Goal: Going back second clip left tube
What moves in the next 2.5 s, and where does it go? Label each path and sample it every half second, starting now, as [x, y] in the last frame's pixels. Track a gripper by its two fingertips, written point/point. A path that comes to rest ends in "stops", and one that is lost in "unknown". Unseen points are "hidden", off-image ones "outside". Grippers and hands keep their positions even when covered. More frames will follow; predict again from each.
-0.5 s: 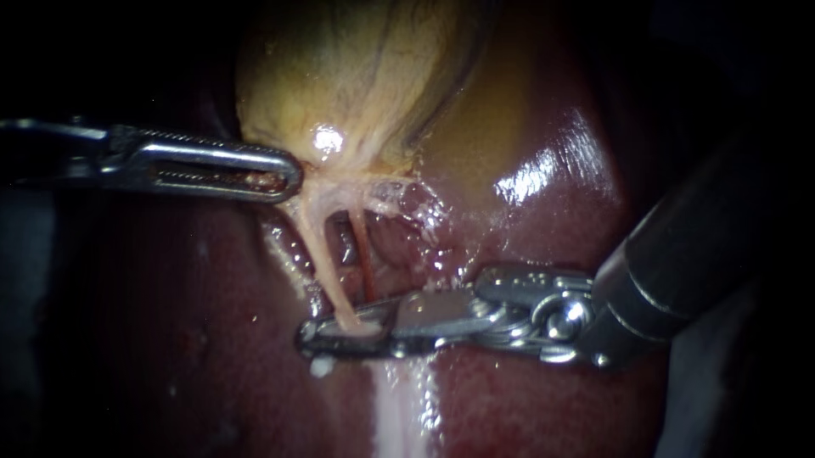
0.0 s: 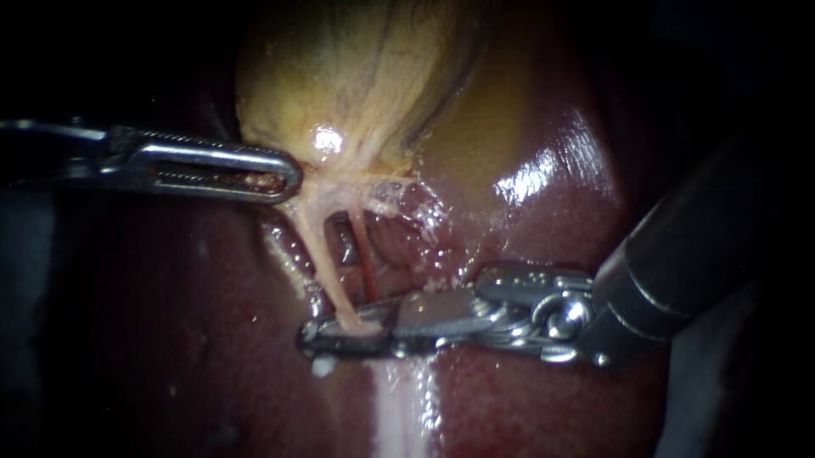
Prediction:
white surgical clip: [346, 347] [346, 340] [345, 333] [345, 327] [353, 331] [364, 337]
yellow-green gallbladder with tubes: [355, 97] [355, 96] [354, 96] [354, 95] [362, 94] [372, 93]
left gripper: [301, 178]/[294, 184] [299, 177]/[293, 184] [298, 176]/[292, 184] [297, 176]/[292, 183] [313, 177]/[307, 184] [371, 177]/[364, 186]
right gripper: [303, 331]/[301, 346] [352, 298]/[352, 337] [401, 264]/[403, 329] [451, 233]/[455, 316] [481, 221]/[484, 307] [485, 221]/[489, 309]

